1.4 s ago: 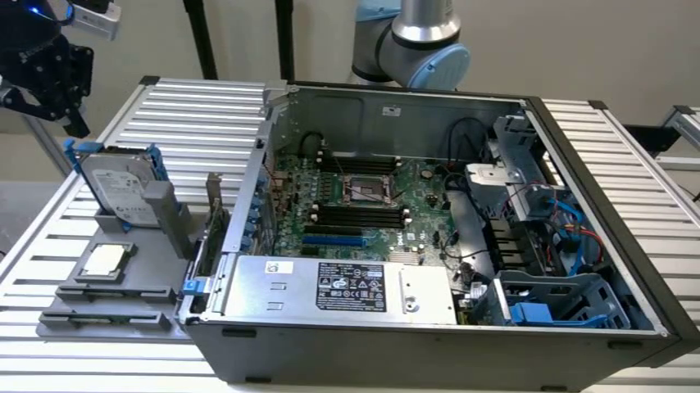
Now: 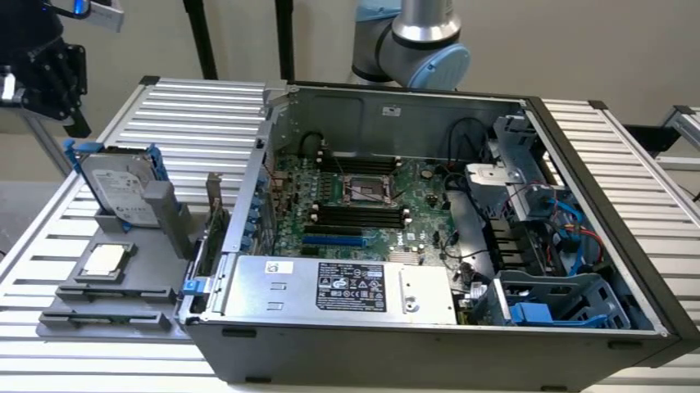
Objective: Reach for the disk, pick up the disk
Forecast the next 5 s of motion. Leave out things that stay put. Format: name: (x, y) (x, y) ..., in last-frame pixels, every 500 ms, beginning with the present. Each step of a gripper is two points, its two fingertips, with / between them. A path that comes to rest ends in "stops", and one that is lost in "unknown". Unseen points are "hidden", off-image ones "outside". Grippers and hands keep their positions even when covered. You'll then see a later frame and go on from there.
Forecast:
gripper: (82, 134)/(81, 134) (84, 134)/(83, 135) (89, 128)/(79, 141) (93, 129)/(79, 148) (97, 133)/(81, 155) (100, 138)/(85, 160) (102, 143)/(88, 165) (105, 148)/(91, 170) stops

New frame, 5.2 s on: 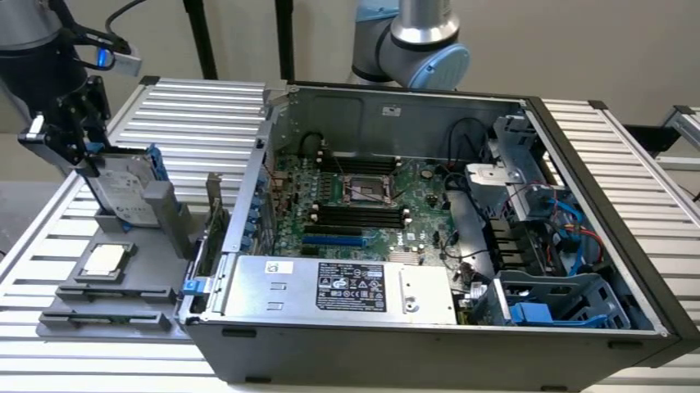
hard disk in blue caddy: (127, 189) (128, 188) (128, 187) (128, 187) (128, 187) (128, 187) (128, 187) (127, 185) (127, 183) (126, 181) (122, 170)
gripper: (106, 153)/(92, 175) (104, 157)/(95, 172) (104, 159)/(96, 171) (103, 160)/(96, 171) (102, 161)/(95, 173) (102, 162)/(95, 173) (102, 162)/(95, 173) (102, 162)/(95, 173) (101, 161)/(94, 172) (99, 155)/(91, 167) (93, 143)/(85, 155)

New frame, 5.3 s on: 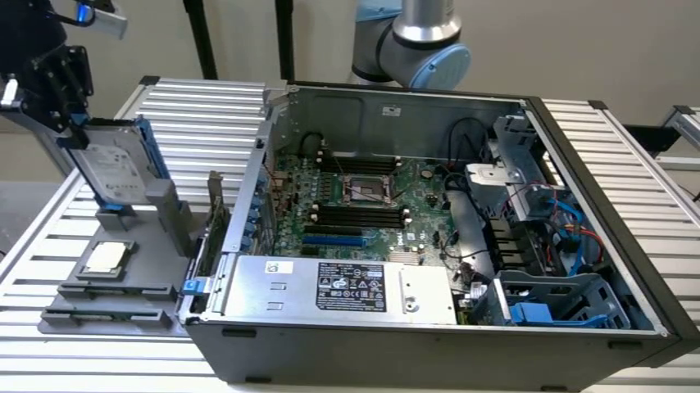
hard disk in blue caddy: (120, 164) (118, 150) (117, 136) (119, 122) (122, 107) (131, 92) (143, 77) (158, 65) (175, 56) (196, 55) (217, 54)
gripper: (89, 135)/(80, 146) (83, 120)/(74, 132) (81, 105)/(72, 116) (81, 89)/(72, 100) (85, 72)/(76, 83) (92, 55)/(83, 67) (102, 37)/(93, 49) (115, 19)/(105, 30) (131, 6)/(122, 17) outside/(142, 9) outside/(164, 3)

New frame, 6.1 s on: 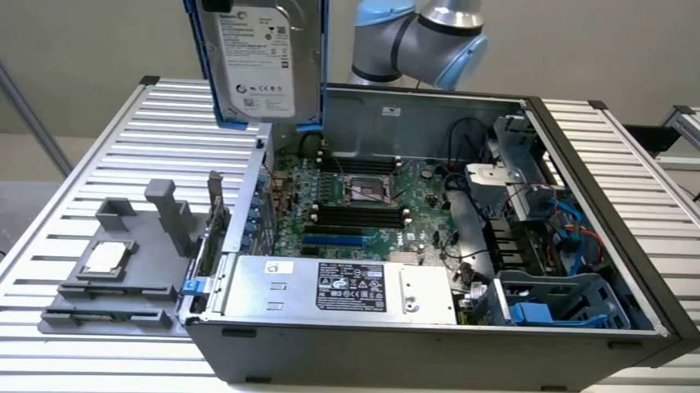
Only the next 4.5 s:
hard disk in blue caddy: (262, 52) (288, 58) (312, 63) (336, 70) (363, 75) (391, 80) (420, 85) (448, 90) (474, 95) (494, 99)
gripper: outside/(219, 7) (249, 1)/(246, 13) (274, 6)/(272, 19) (299, 12)/(298, 25) (325, 18)/(326, 31) (354, 23)/(356, 37) (383, 29)/(386, 43) (412, 34)/(418, 49) (441, 40)/(448, 56) (467, 46)/(476, 63)

